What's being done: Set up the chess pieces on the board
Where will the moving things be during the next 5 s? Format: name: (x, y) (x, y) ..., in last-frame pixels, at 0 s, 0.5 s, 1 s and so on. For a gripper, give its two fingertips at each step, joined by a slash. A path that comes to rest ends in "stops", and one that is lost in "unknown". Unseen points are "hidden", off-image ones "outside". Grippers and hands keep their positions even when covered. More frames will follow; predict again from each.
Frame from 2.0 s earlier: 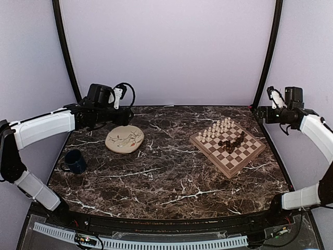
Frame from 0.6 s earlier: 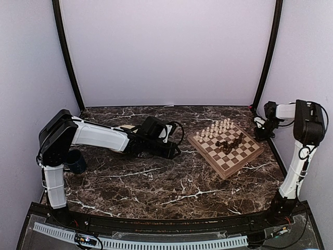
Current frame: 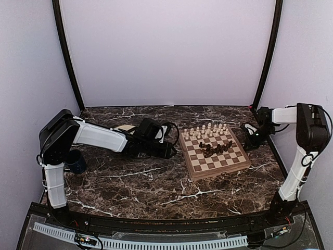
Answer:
wooden chessboard: (214, 152) (210, 152) (208, 152) (205, 153) (194, 159) (189, 166) stops
dark chess piece: (208, 147) (204, 147) (202, 148) (198, 148) (188, 154) (182, 163) stops
tall dark chess piece: (217, 150) (213, 151) (211, 151) (207, 152) (197, 158) (191, 166) stops
dark chess piece: (221, 151) (217, 152) (215, 152) (211, 153) (201, 160) (195, 168) stops
dark chess pawn: (201, 145) (197, 145) (195, 145) (191, 145) (182, 150) (175, 157) stops
robot's left gripper: (168, 151)/(176, 152) (169, 146)/(170, 146) (174, 148)/(174, 148) (171, 153)/(171, 153) (160, 162)/(161, 162) (153, 170)/(153, 170) (147, 159)/(153, 162) (169, 144)/(174, 149) (172, 164)/(176, 168) (173, 167)/(176, 172) (173, 171)/(176, 175)
robot's right gripper: (244, 150)/(244, 150) (242, 141)/(242, 141) (238, 143)/(238, 143) (233, 149)/(233, 149) (226, 159)/(226, 159) (221, 165)/(222, 165) (231, 153)/(232, 153) (232, 134)/(234, 130) (231, 137)/(233, 133) stops

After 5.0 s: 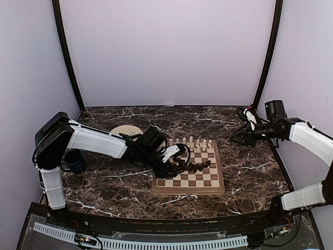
dark chess piece: (182, 163) (181, 164) (178, 165) (176, 165) (172, 164) (172, 164) (172, 164) (172, 164) (172, 164) (173, 163) (173, 178)
robot's left gripper: (173, 171)/(176, 175) (175, 172)/(177, 176) (172, 175)/(174, 178) (171, 173)/(172, 175) (163, 169)/(166, 175) (169, 153)/(175, 160) (168, 161)/(172, 165) (171, 162)/(173, 165) (171, 161)/(173, 164) (172, 156)/(173, 158) (174, 175)/(175, 179)
robot's right gripper: (231, 139)/(234, 134) (230, 139)/(233, 135) (230, 140)/(233, 135) (225, 135)/(227, 131) (223, 147)/(225, 143) (224, 146)/(227, 141) stops

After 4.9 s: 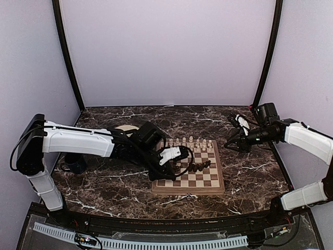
tall dark chess piece: (190, 167) (190, 167) (190, 167) (190, 167) (190, 167) (190, 167) (190, 167) (190, 167) (190, 167) (185, 170) (192, 179)
robot's left gripper: (173, 174)/(174, 177) (175, 180)/(176, 183) (177, 179)/(178, 183) (176, 176)/(178, 185) (155, 109)/(171, 126) (124, 106)/(143, 110) (122, 100)/(139, 105) (123, 102)/(139, 107) (124, 104)/(140, 109) stops
robot's right gripper: (225, 146)/(228, 141) (225, 146)/(227, 141) (225, 147)/(227, 142) (225, 147)/(227, 142) (221, 130)/(223, 125) (196, 143)/(197, 138) (189, 164)/(190, 157) (189, 169)/(190, 163) (189, 168)/(190, 165) (185, 170)/(185, 168) (192, 178)/(191, 175)

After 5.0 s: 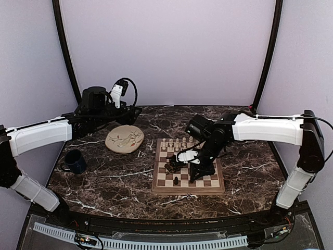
dark chess piece: hidden hidden hidden hidden (195, 168) (195, 169) (195, 169) (194, 170) (197, 172) (201, 173) (201, 180)
robot's left gripper: (126, 104)/(142, 110) (126, 105)/(142, 111) (127, 105)/(143, 111) (127, 106)/(143, 112) (128, 107)/(144, 113) (129, 108)/(145, 114) stops
robot's right gripper: (192, 179)/(192, 176) (193, 179)/(193, 177) (192, 180)/(192, 178) (192, 182)/(192, 178) (193, 171)/(193, 164) (197, 163)/(198, 157) (196, 168)/(197, 164) (194, 172)/(195, 168) (193, 170)/(193, 168) (201, 172)/(201, 170) (202, 182)/(202, 180)

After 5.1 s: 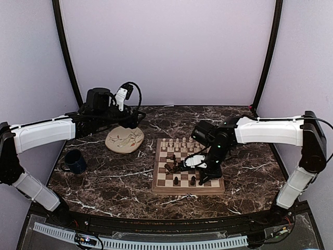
robot's left gripper: (131, 109)/(146, 115) (131, 109)/(146, 115) (131, 109)/(146, 115) (131, 109)/(146, 115) (131, 108)/(146, 115) (131, 108)/(146, 115) (132, 108)/(146, 115) (132, 109)/(146, 115) (132, 110)/(148, 117) (154, 121)/(169, 133) (160, 139)/(165, 145)
robot's right gripper: (202, 182)/(201, 180) (201, 182)/(201, 180) (201, 183)/(201, 179) (201, 180)/(200, 173) (204, 165)/(205, 164) (204, 179)/(204, 179) (202, 180)/(202, 179) (202, 181)/(202, 180) (206, 173)/(206, 172) (221, 142)/(223, 135) (230, 140)/(233, 134)

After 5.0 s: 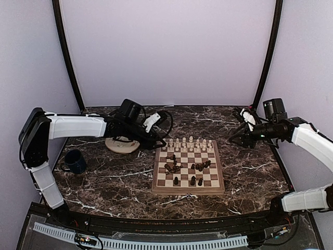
dark chess pawn: (174, 158) (174, 158) (174, 158) (174, 158) (174, 158) (171, 157) (167, 157) (165, 158) (163, 158) hidden hidden
robot's left gripper: (160, 139)/(165, 145) (162, 148)/(165, 154) (163, 154)/(166, 159) (168, 156)/(170, 161) (168, 156)/(170, 160) (167, 158)/(167, 159) (159, 160)/(160, 162) (159, 155)/(159, 157) (154, 164)/(155, 166) (158, 175)/(159, 178) (158, 175)/(159, 181)
robot's right gripper: (230, 140)/(233, 134) (229, 140)/(232, 134) (229, 141)/(232, 135) (228, 141)/(232, 135) (228, 141)/(232, 136) (228, 142)/(231, 136) (228, 142)/(231, 137) (227, 143)/(231, 137) (223, 144)/(226, 138) (224, 146)/(228, 140) (225, 146)/(228, 140)

